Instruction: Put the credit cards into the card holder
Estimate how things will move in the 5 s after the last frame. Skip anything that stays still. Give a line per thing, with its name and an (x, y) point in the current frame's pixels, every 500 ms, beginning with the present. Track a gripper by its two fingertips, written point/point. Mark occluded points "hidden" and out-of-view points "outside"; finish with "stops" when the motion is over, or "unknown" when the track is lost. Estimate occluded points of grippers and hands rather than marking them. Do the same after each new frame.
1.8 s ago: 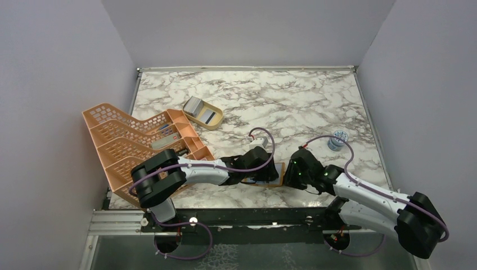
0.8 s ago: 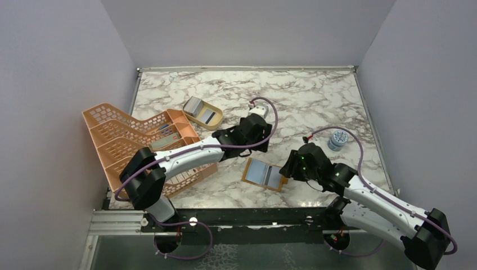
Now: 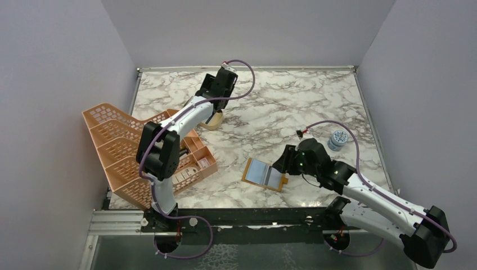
silver printed credit card: hidden (208, 116) (208, 116) (208, 116) (208, 116) (207, 115) (206, 113) (204, 111) (222, 121) (239, 138) (247, 153)
robot's left gripper: (202, 94)/(215, 100) (191, 92)/(204, 99) (190, 92)/(202, 100) (188, 97)/(200, 104) (190, 101)/(199, 106) (192, 100)/(198, 104) (199, 100)/(199, 100) (205, 100)/(205, 100) (225, 112)/(225, 112) (241, 132)/(241, 132) (248, 148)/(248, 148)
robot's right gripper: (274, 165)/(281, 165) (273, 163)/(280, 163) (270, 162)/(277, 163) (270, 162)/(277, 163) (270, 162)/(277, 162) (270, 162)/(277, 162) (270, 161)/(277, 162) (271, 160)/(277, 161) (267, 159)/(272, 159) (262, 156)/(266, 157) (261, 156)/(264, 158)

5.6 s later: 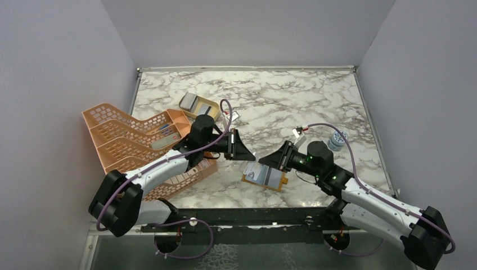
orange card holder with blue sleeves: (265, 175) (265, 175) (265, 175) (265, 175) (265, 175) (265, 175) (266, 175) (267, 176) (267, 176) (252, 165) (253, 167)
silver printed credit card: (254, 171) (257, 173) (265, 168) (269, 172) (271, 174) (271, 175) (271, 175) (271, 175) (272, 174) (278, 168) (279, 168)
robot's left gripper: (256, 158)/(256, 158) (256, 163)/(258, 162) (249, 168)/(253, 167) (245, 171)/(247, 171) (248, 170)/(253, 170) (251, 167)/(257, 167) (252, 167)/(257, 167) (257, 169)/(262, 169) (262, 171)/(262, 171) (253, 161)/(253, 161) (258, 165)/(261, 165)
robot's right gripper: (259, 160)/(261, 161) (263, 162)/(264, 163) (270, 160)/(270, 161) (271, 165)/(272, 165) (273, 164)/(274, 164) (274, 165)/(274, 165) (274, 166)/(275, 166) (274, 166)/(275, 166) (275, 166)/(276, 166) (280, 161)/(281, 161) (283, 161)/(284, 161)

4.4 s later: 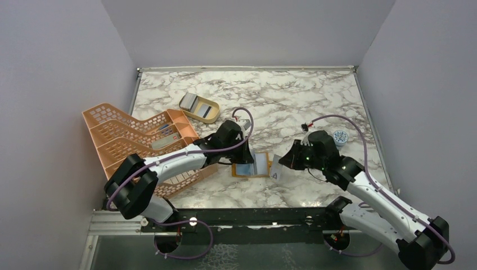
silver printed credit card: (277, 169) (279, 168) (278, 167) (267, 168) (257, 166) (255, 167) (254, 168) stops
robot's left gripper: (254, 161)/(254, 161) (257, 165)/(260, 165) (262, 162)/(266, 162) (253, 160)/(255, 161) (239, 160)/(240, 160) (237, 165)/(237, 165) (237, 165)/(238, 165) (236, 165)/(238, 165) (233, 167)/(234, 167) stops
robot's right gripper: (280, 161)/(280, 161) (283, 161)/(283, 161) (280, 160)/(281, 160) (269, 159)/(269, 159) (258, 157)/(259, 157) (257, 159)/(258, 159) (255, 158)/(256, 158) (256, 161)/(256, 161) stops

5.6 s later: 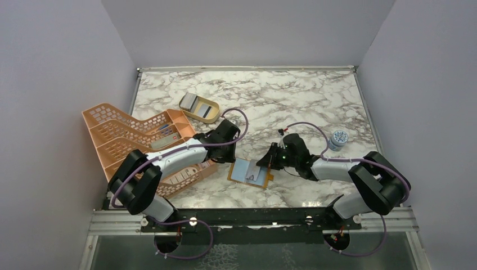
orange card holder with blue sleeves: (250, 172) (251, 173) (253, 175) (254, 176) (254, 177) (255, 179) (256, 180) (256, 181) stops
silver printed credit card: (253, 172) (254, 172) (255, 173) (255, 175) (255, 176) (254, 178) (253, 179) (253, 180) stops
robot's left gripper: (231, 160)/(234, 160) (233, 168)/(233, 168) (236, 170)/(236, 170) (237, 170)/(237, 170) (237, 170)/(237, 170) (238, 173)/(238, 173) (238, 173)/(238, 173) (238, 174)/(238, 174) (239, 177)/(239, 177) stops
robot's right gripper: (258, 163)/(258, 163) (258, 163)/(259, 163) (260, 166)/(261, 166) (258, 166)/(259, 166) (258, 168)/(259, 168) (258, 168)/(259, 169) (257, 171)/(257, 171) (255, 172)/(256, 172) (257, 167)/(262, 169) (255, 176)/(262, 177) (252, 179)/(258, 180)

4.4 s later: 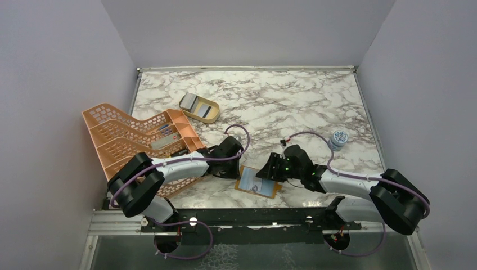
robot's left gripper: (240, 178)/(240, 178) (240, 179)/(240, 179) (241, 180)/(241, 180) (241, 181)/(241, 181) (242, 162)/(249, 163) (216, 126)/(224, 127) (194, 104)/(205, 107) (186, 97)/(197, 100) (185, 98)/(194, 101) (188, 99)/(192, 101) (191, 99)/(191, 99)
robot's right gripper: (257, 175)/(263, 177) (252, 179)/(257, 180) (254, 182)/(260, 183) (252, 184)/(256, 184) (256, 177)/(261, 178) (261, 174)/(266, 173) stops

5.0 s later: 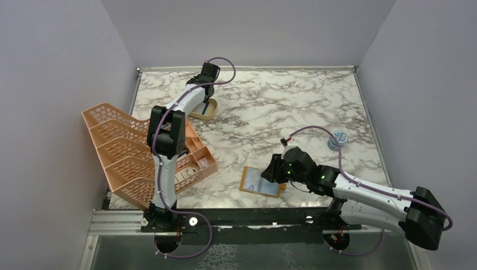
grey credit card with black stripe: (202, 108) (201, 107) (227, 116) (239, 149) (250, 163) (255, 173) (256, 178) (258, 180) stops
robot's left gripper: (191, 98)/(191, 98) (199, 99)/(199, 99) (225, 110)/(225, 110) (237, 143)/(237, 143) (248, 157)/(248, 157) (254, 169)/(254, 169) (254, 173)/(254, 173) (255, 175)/(255, 175) (257, 175)/(257, 175) stops
robot's right gripper: (262, 174)/(267, 174) (263, 174)/(268, 174) (273, 176)/(278, 176) stops

